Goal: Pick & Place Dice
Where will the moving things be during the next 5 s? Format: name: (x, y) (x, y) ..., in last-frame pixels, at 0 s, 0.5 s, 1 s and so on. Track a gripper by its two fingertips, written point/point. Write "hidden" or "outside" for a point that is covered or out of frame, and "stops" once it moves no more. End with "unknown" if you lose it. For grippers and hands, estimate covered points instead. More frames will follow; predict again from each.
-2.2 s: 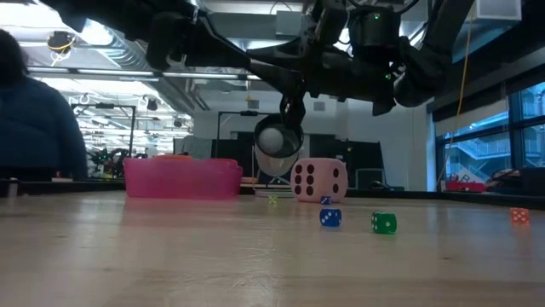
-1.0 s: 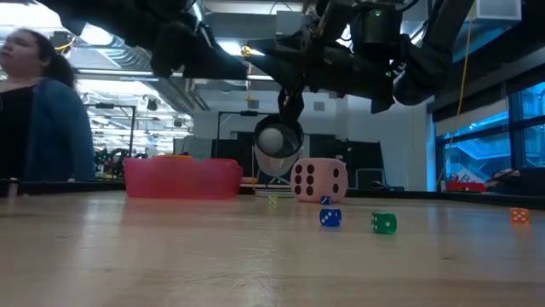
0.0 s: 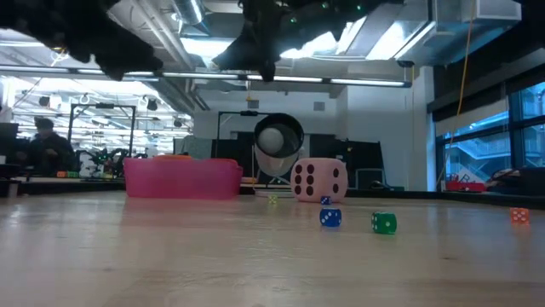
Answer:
small yellow die: (215, 61) (224, 97) (210, 126) (212, 137) (215, 141) (216, 117) (231, 61) (251, 35) (256, 45) (256, 56) (255, 58)
robot's left gripper: (163, 57)/(156, 44) (147, 8)/outside (148, 6)/outside (148, 6)/outside (148, 6)/outside (149, 7)/outside (167, 47)/(164, 35) (196, 60)/(196, 45) (238, 70)/(237, 45) (260, 64)/(259, 37) (261, 53)/(258, 25)
robot's right gripper: (217, 59)/(218, 62) (223, 92)/(225, 94) (206, 123)/(208, 125) (211, 130)/(213, 131) (214, 135)/(217, 135) (209, 131)/(211, 132) (226, 37)/(227, 39) (257, 35)/(257, 38) (259, 50)/(260, 51) (258, 58)/(258, 58) (257, 56)/(258, 57)

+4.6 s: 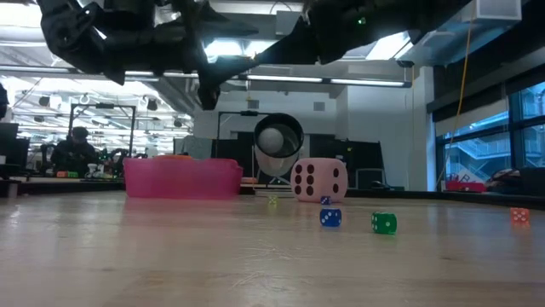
small yellow die: (255, 58) (255, 58) (255, 60) (255, 65) (254, 70) stops
robot's left gripper: (261, 55)/(258, 27) (261, 54)/(258, 26) (261, 55)/(258, 29) (260, 56)/(259, 39) (264, 60)/(264, 51) (264, 57)/(264, 49) (265, 57)/(264, 41) (265, 62)/(264, 35) (265, 60)/(264, 42) (264, 54)/(264, 50) (264, 52)/(264, 48)
robot's right gripper: (258, 58)/(258, 58) (257, 57)/(258, 57) (258, 58)/(258, 58) (258, 58)/(258, 57) (254, 69)/(254, 69) (255, 71)/(256, 70) (255, 71)/(256, 71) (256, 73)/(257, 72) (256, 72)/(257, 72) (256, 72)/(257, 71) (252, 65)/(256, 65)

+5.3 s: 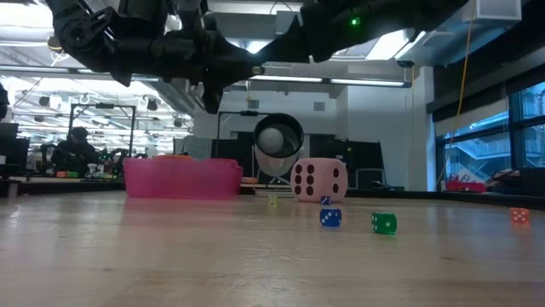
small yellow die: (257, 71) (231, 61) (207, 97) (191, 132) (187, 153) hidden hidden hidden hidden hidden hidden
robot's left gripper: (264, 50)/(264, 46) (234, 42)/(234, 40) (205, 73)/(205, 72) (191, 123)/(192, 123) (186, 153)/(187, 153) (184, 169)/(184, 168) (179, 178)/(180, 178) (177, 179)/(179, 179) (188, 164)/(193, 164) (209, 141)/(212, 140) (250, 115)/(252, 109)
robot's right gripper: (256, 55)/(263, 54) (307, 23)/(313, 29) (364, 12)/(364, 28) (374, 19)/(367, 42) (370, 37)/(363, 58) (365, 50)/(360, 70) (365, 51)/(360, 71) (365, 51)/(360, 71) (365, 51)/(360, 71) (365, 52)/(360, 70) (374, 20)/(362, 46)

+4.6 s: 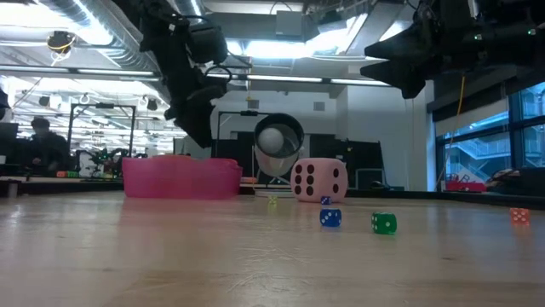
robot's left gripper: (208, 141)/(212, 140) (262, 104)/(264, 97) (279, 104)/(282, 98) (280, 177)/(284, 180) (276, 181)/(279, 183) (273, 184)/(275, 187) (277, 197)/(279, 200) (276, 199)/(277, 201) (285, 189)/(285, 189) (291, 104)/(291, 104) (271, 52)/(271, 51)
robot's right gripper: (365, 52)/(360, 70) (379, 11)/(365, 39) (389, 13)/(371, 43) (385, 38)/(368, 62) (378, 45)/(365, 66) (372, 51)/(361, 70) (372, 49)/(361, 69) (373, 48)/(361, 68) (373, 48)/(361, 68) (373, 45)/(361, 65) (372, 40)/(361, 62)

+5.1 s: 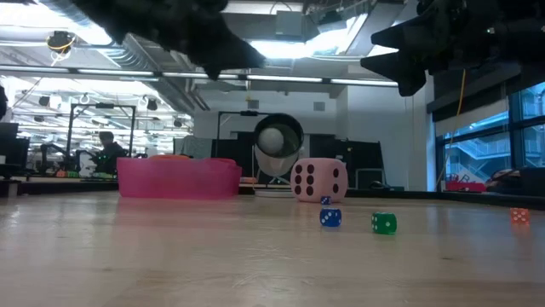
robot's left gripper: (263, 48)/(263, 47) (215, 52)/(215, 52) (185, 65)/(185, 64) (177, 83)/(177, 82) (172, 89)/(172, 89) (167, 106)/(167, 105) (161, 124)/(161, 124) (160, 135)/(160, 135) (162, 150)/(162, 150) (164, 163)/(164, 163) (159, 172)/(159, 171)
robot's right gripper: (372, 40)/(361, 62) (370, 40)/(360, 63) (366, 44)/(359, 66) (363, 50)/(357, 69) (357, 58)/(355, 74) stops

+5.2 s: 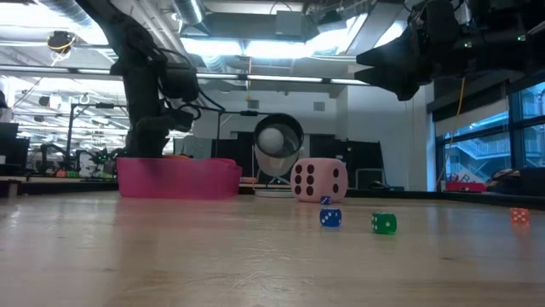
robot's left gripper: (158, 176)/(159, 175) (158, 177)/(158, 177) (158, 177)/(159, 177) (157, 177)/(160, 177) (157, 177)/(160, 177) (175, 149)/(178, 146) (204, 84)/(204, 76) (225, 85)/(224, 77) (224, 79)/(222, 70) (229, 96)/(231, 93) (234, 106)/(237, 106)
robot's right gripper: (356, 60)/(354, 75) (356, 60)/(354, 75) (356, 60)/(354, 75) (356, 60)/(354, 75) (356, 60)/(354, 75) (357, 62)/(354, 77) (357, 65)/(354, 80) (352, 119)/(356, 128) (334, 133)/(341, 133) (338, 151)/(339, 151) (326, 169)/(326, 169)

